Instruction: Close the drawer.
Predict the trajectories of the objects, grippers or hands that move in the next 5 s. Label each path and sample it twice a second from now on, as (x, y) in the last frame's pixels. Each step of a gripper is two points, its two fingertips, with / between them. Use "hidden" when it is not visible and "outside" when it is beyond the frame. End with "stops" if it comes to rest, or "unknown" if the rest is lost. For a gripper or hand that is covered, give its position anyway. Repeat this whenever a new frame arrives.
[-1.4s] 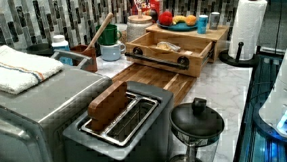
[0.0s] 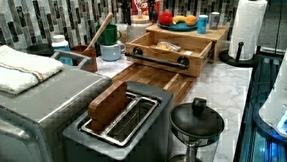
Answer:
wooden drawer with black handle: (169, 53) (169, 53) (169, 53) (169, 53) (169, 53) (169, 53) (169, 53) (172, 50) (178, 45) (183, 42) (183, 41)
black robot gripper: (129, 25)/(152, 21) (127, 35)/(143, 32) (126, 46)/(135, 44) (129, 56)/(131, 55) (146, 64)/(148, 63) (149, 66)/(151, 65) (143, 65)/(145, 64) (149, 62)/(151, 61) (158, 56)/(160, 55) (164, 51)/(166, 50) (164, 50)/(166, 49)

